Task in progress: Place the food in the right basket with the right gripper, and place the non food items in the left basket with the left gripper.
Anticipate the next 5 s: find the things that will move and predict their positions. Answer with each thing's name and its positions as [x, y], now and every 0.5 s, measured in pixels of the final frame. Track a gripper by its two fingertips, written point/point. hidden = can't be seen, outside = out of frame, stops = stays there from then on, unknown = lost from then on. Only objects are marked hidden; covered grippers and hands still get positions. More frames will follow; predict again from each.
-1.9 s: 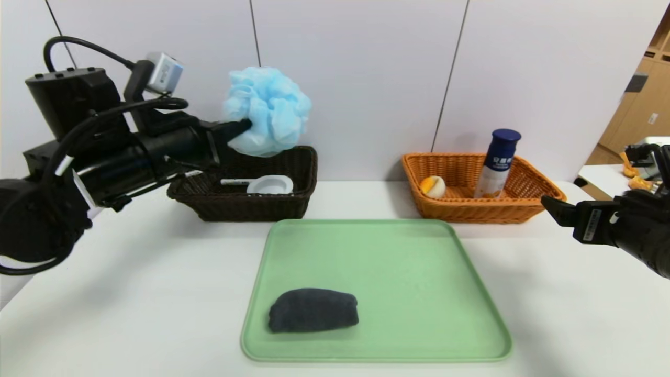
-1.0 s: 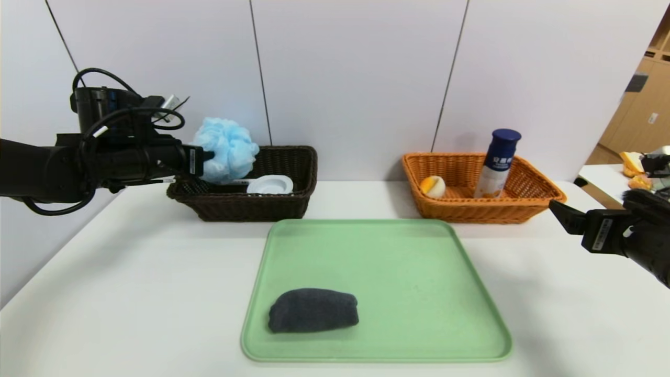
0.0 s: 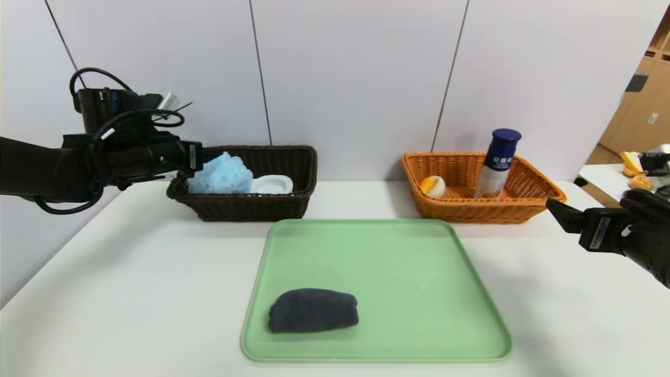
rolled dark gray towel: [313, 310] [313, 310] [313, 310] [313, 310] [313, 310] [314, 308] [314, 306] [317, 297] [301, 249] [275, 181] [249, 113]
robot's left gripper: [191, 149]/[219, 152] [198, 129]/[229, 148] [245, 205]/[242, 271] [292, 268]/[274, 344] [309, 273]/[297, 339] [307, 278]/[297, 340] [306, 292]/[301, 321] [302, 301]/[300, 309] [316, 231]/[318, 238] [276, 134]/[280, 136] [242, 117]/[246, 118]
robot's right gripper: [554, 205]/[622, 206] [552, 209]/[618, 210] [552, 218]/[618, 218] [549, 220]/[614, 220] [544, 214]/[608, 214] [542, 215]/[605, 216] [542, 216]/[605, 218] [541, 221]/[603, 223] [541, 217]/[604, 219] [542, 215]/[605, 216] [543, 212]/[606, 213]

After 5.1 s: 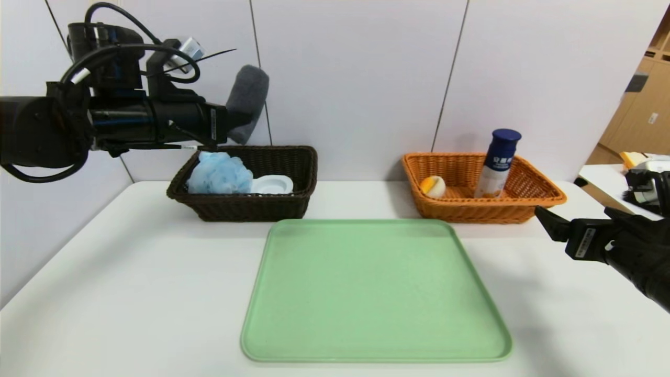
rolled dark gray towel: [246, 104] [256, 133] [265, 160] [271, 164] [277, 169] [282, 173] stops
robot's left gripper: [243, 118]/[247, 119] [260, 142]/[264, 143] [262, 167]/[266, 169] [258, 159]/[273, 164] [247, 136]/[275, 145] [188, 98]/[231, 110] [66, 131]/[133, 149] [12, 234]/[88, 255] outside/[76, 316] outside/[64, 366] outside/[35, 375]
robot's right gripper: [542, 213]/[606, 214] [542, 213]/[605, 214] [541, 212]/[604, 213] [541, 211]/[604, 212] [542, 209]/[605, 210] [566, 187]/[636, 187] [633, 199]/outside outside outside outside outside

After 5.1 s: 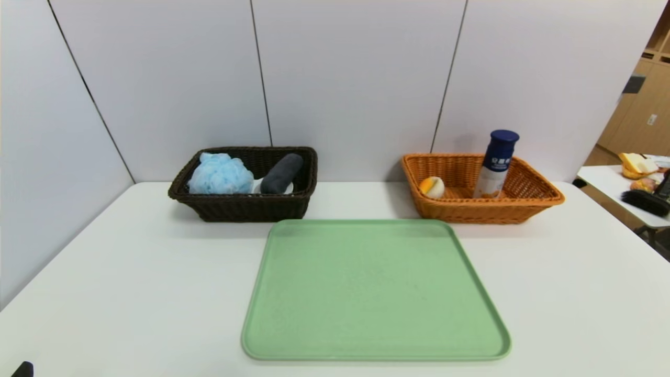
robot's left gripper: outside/[21, 370] outside outside outside outside outside outside stops

